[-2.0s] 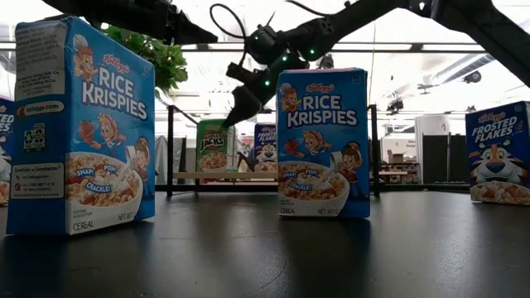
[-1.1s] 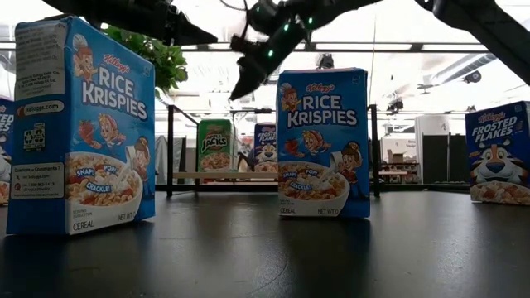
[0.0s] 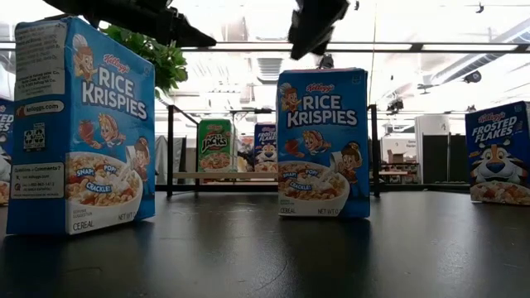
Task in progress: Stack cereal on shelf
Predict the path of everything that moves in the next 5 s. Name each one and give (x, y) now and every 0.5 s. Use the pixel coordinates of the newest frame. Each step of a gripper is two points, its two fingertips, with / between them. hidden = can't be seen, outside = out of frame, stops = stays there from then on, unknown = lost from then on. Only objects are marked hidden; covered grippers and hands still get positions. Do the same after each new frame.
blue Rice Krispies box: (323, 143) (323, 143) (323, 143) (322, 143) (318, 122) (309, 104) (310, 113) (315, 125) (317, 133) (319, 141) (322, 146)
robot's right gripper: (298, 56)/(298, 57) (327, 53)/(326, 62) (342, 59)/(336, 86) (346, 82)/(341, 98) (335, 69)/(331, 82) (315, 64)/(313, 70) (321, 99)/(321, 101) (323, 109)/(323, 109) (326, 119)/(325, 119) (328, 123)/(327, 123) (328, 126)/(327, 126)

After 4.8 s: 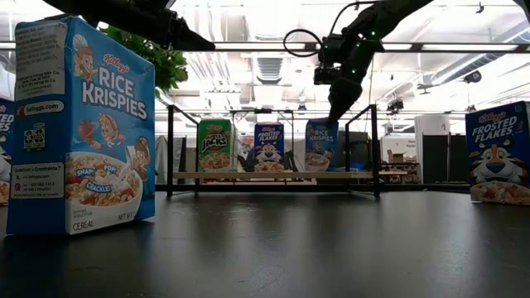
robot's right gripper: (328, 126)/(327, 126) (327, 125)/(327, 126) (318, 110)/(318, 111) (324, 121)/(324, 121) (322, 123)/(322, 123) (320, 116)/(320, 115) (316, 131)/(316, 130) (320, 145)/(319, 145) (318, 145)/(318, 145) (319, 145)/(319, 144) (307, 118)/(307, 118)

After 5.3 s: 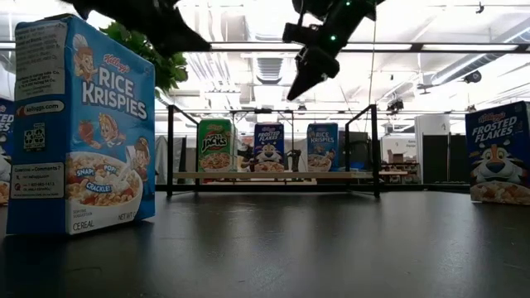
blue Rice Krispies box: (82, 127) (82, 127) (82, 127) (82, 127) (82, 127) (87, 131) (86, 130) (85, 130) (94, 130) (114, 131) (213, 89)
robot's left gripper: (210, 49)/(210, 49) (185, 41)/(185, 41) (161, 43)/(161, 43) (125, 61)/(135, 44) (92, 67)/(114, 26) (103, 83)/(121, 49) (95, 77)/(106, 44) (102, 73)/(116, 44) (105, 85)/(115, 58) (119, 80)/(122, 64) (220, 45)/(215, 35)
robot's right gripper: (289, 99)/(289, 99) (291, 67)/(291, 67) (297, 67)/(297, 67) (297, 67)/(297, 67) (297, 68)/(297, 68) (297, 68)/(297, 68) (298, 68)/(298, 68) (299, 71)/(299, 71) (299, 71)/(299, 71) (301, 74)/(301, 74) (305, 80)/(305, 80)

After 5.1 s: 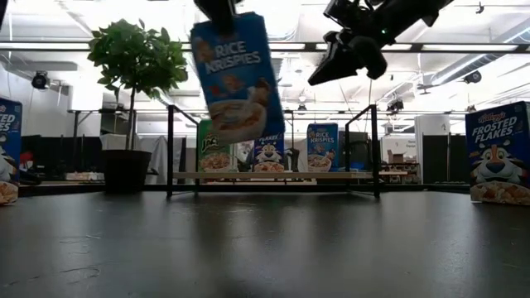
blue Rice Krispies box: (237, 79) (276, 103) (297, 127) (306, 134) (314, 139) (317, 141) (318, 142) (318, 142) (318, 142) (319, 143) (324, 143)
robot's left gripper: (235, 44)/(229, 36) (273, 81)/(273, 80) (286, 106)/(289, 103) (301, 113)/(304, 111) (304, 117)/(307, 115) (307, 111)/(311, 108) (296, 76)/(297, 71) (262, 38)/(263, 34) (232, 29)/(232, 25) (230, 37)/(229, 33) (230, 38)/(229, 34)
robot's right gripper: (310, 83)/(309, 83) (328, 65)/(328, 65) (328, 65)/(328, 65) (328, 66)/(328, 66) (328, 66)/(328, 66) (328, 67)/(328, 67) (335, 75)/(335, 75) (314, 91)/(314, 91) (307, 103)/(307, 103) (307, 115)/(307, 115) (314, 114)/(314, 114)

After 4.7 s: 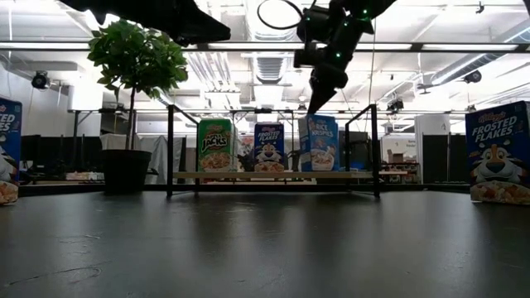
blue Rice Krispies box: (319, 143) (324, 143) (326, 143) (330, 144) (333, 144) (332, 144) (328, 145) stops
robot's right gripper: (309, 118)/(309, 118) (316, 114)/(316, 114) (312, 115)/(312, 115) (313, 119)/(313, 119) (317, 117)/(318, 117) (329, 112)/(329, 112) (323, 120)/(323, 120) (322, 120)/(322, 120) (323, 120)/(323, 120) (318, 111)/(318, 111) (314, 118)/(314, 118)

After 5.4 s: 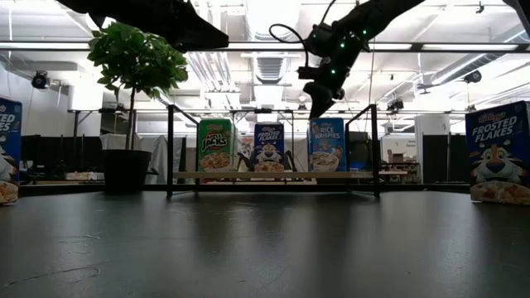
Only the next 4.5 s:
robot's right gripper: (310, 121)/(310, 121) (311, 123)/(311, 123) (311, 121)/(311, 121) (329, 109)/(329, 109) (339, 124)/(339, 124) (335, 126)/(335, 126) (337, 121)/(338, 121) (320, 113)/(320, 113) (318, 121)/(318, 121) (320, 121)/(320, 121)

